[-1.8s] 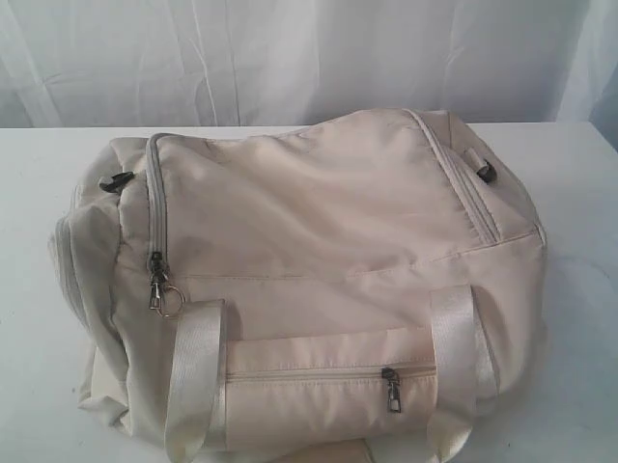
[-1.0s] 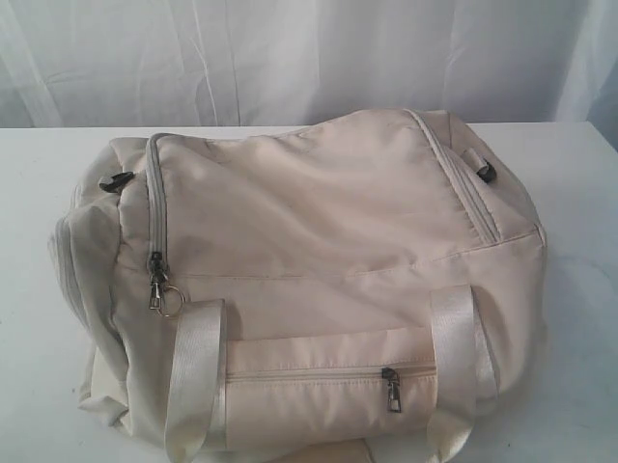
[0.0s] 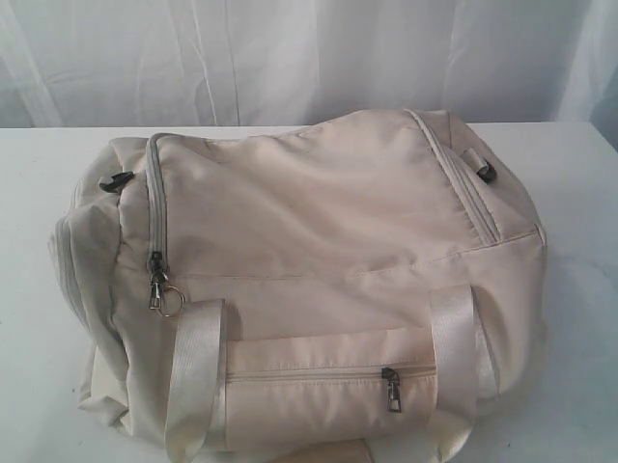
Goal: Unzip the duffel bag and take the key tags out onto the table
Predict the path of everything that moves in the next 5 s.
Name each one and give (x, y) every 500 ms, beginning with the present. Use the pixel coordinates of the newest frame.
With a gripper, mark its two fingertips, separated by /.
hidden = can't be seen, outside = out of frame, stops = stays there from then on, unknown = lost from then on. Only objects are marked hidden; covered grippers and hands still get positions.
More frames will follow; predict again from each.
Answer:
robot's left gripper: outside outside outside outside outside/(3, 184) outside/(31, 170) (42, 175)/(86, 160) (66, 213)/(107, 199) (83, 206)/(90, 203) (65, 190)/(73, 189) (27, 172)/(37, 172)
robot's right gripper: outside outside outside (535, 177)/(536, 177) (529, 166)/(531, 166) (472, 148)/(572, 138) (411, 159)/(501, 151) (387, 195)/(460, 189) (414, 199)/(437, 198) (448, 173)/(472, 174) (453, 174)/(478, 178)

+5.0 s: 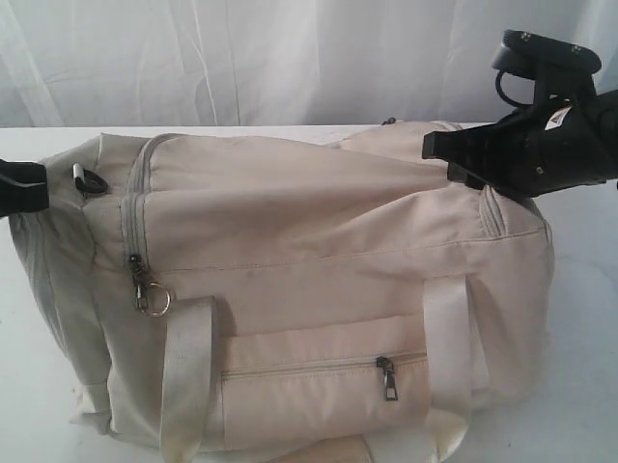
cream duffel bag: (289, 285) (288, 282) (288, 280) (288, 280) (292, 280) (288, 281) (267, 284) (257, 281) (252, 282) stops
robot's left gripper: (27, 172)/(37, 172) (16, 175)/(26, 174) outside/(45, 176) (17, 188)/(72, 182) (59, 243)/(108, 235) (75, 238)/(84, 237) (19, 194)/(28, 192) outside/(0, 201) outside stops
robot's right gripper: (453, 174)/(478, 178) (457, 168)/(523, 159) (471, 213)/(540, 197) (442, 229)/(515, 220) (447, 242)/(493, 237) (466, 240)/(473, 239) (467, 250)/(474, 249) (459, 235)/(465, 234) (441, 203)/(495, 193) (152, 285)/(190, 243) (61, 263)/(110, 230)

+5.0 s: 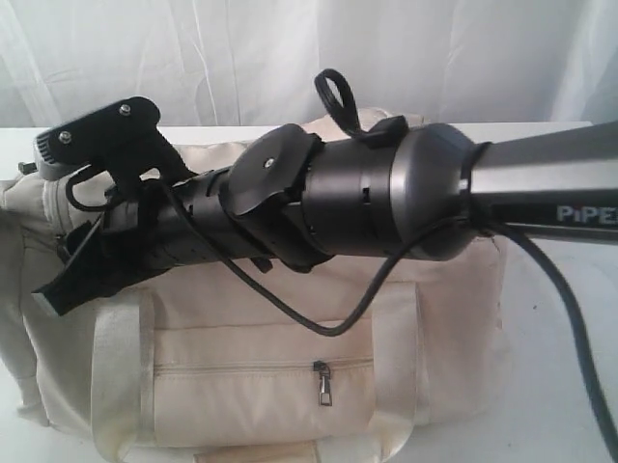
robot's left gripper: outside outside outside outside outside outside outside (5, 212)/(15, 212) stops
robot's right gripper: (61, 263)/(110, 230) (54, 303)/(89, 279) (74, 289)/(95, 278) (69, 289)/(100, 275) (87, 272)/(89, 272) (82, 212)/(83, 211) (85, 145)/(86, 144) (103, 79)/(103, 79) (71, 150)/(112, 158) (67, 175)/(105, 193) (74, 142)/(107, 167)

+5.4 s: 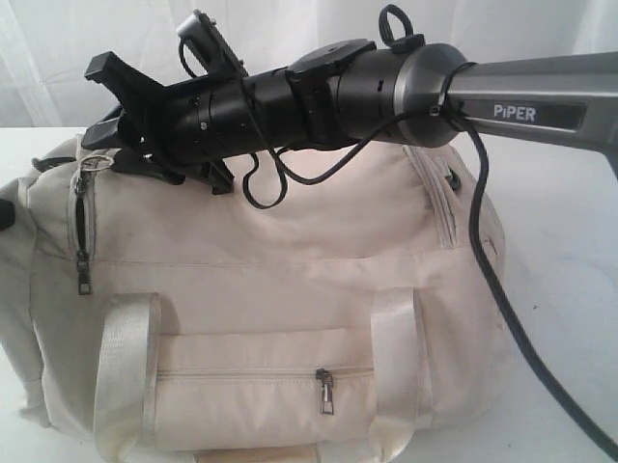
cream duffel bag: (251, 285) (251, 286) (251, 286) (251, 286) (251, 286) (251, 284) (251, 280) (251, 277) (252, 274) stops
robot's left gripper: (3, 213)/(13, 213) (3, 213)/(13, 213) (4, 213)/(13, 213) (9, 213)/(19, 213) (10, 213)/(19, 213) (5, 213)/(15, 213) outside outside stops
robot's right gripper: (79, 144)/(108, 166) (73, 179)/(96, 198) (85, 175)/(87, 177) (111, 118)/(114, 118) (122, 119)/(124, 120) (152, 122)/(154, 122) (169, 97)/(171, 97) (213, 96)/(215, 96) (317, 91)/(319, 91) (412, 80)/(414, 79) (428, 77)/(429, 76)

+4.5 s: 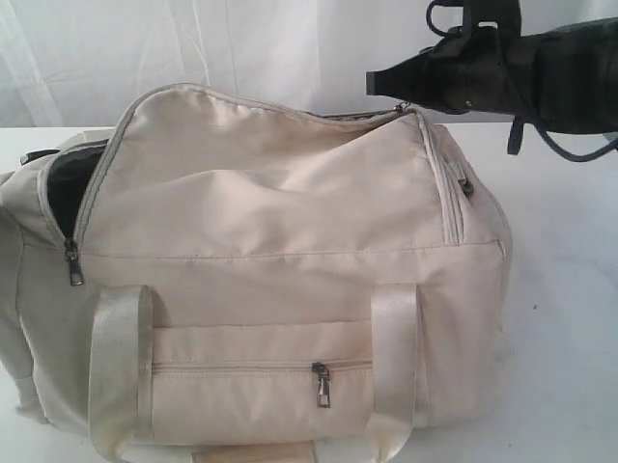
robot's left gripper: outside outside outside outside outside outside/(13, 187) outside/(43, 125) (276, 68)/(317, 115) (333, 91)/(352, 113) (341, 90)/(345, 93) (335, 77)/(340, 80)
robot's right gripper: (412, 80)/(414, 79) (428, 77)/(429, 76) (425, 58)/(427, 58) (436, 63)/(437, 63) (429, 90)/(430, 90) (415, 82)/(415, 82) (406, 69)/(407, 69) (395, 71)/(396, 71) (399, 82)/(400, 82) (429, 76)/(430, 76) (445, 124)/(446, 124)

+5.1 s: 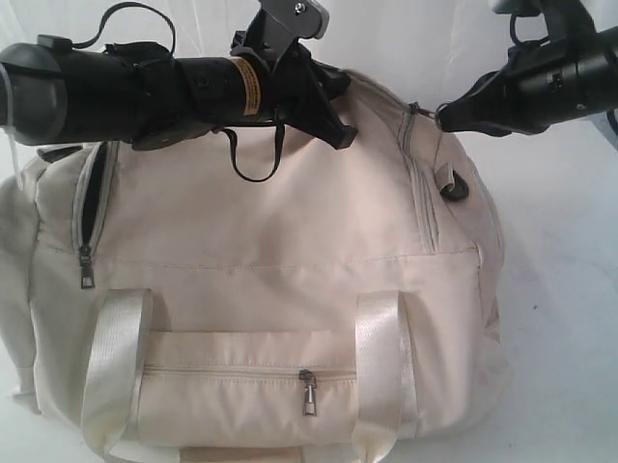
robot's left gripper: (338, 78)/(343, 81) (350, 74)/(355, 77) (361, 69)/(394, 111) (397, 53)/(426, 83) (400, 75)/(426, 102) (401, 85)/(423, 110) (396, 86)/(401, 90) (388, 81)/(394, 84) (375, 85)/(382, 87) (369, 84)/(375, 87) (351, 72)/(358, 75)
robot's right gripper: (448, 126)/(449, 126) (470, 99)/(471, 99) (472, 94)/(473, 94) (470, 97)/(471, 97) (470, 97)/(472, 96) (471, 96)/(472, 95) (472, 94)/(473, 94) (465, 122)/(466, 122) (454, 152)/(455, 152) (476, 181)/(477, 181) (475, 298)/(480, 297)

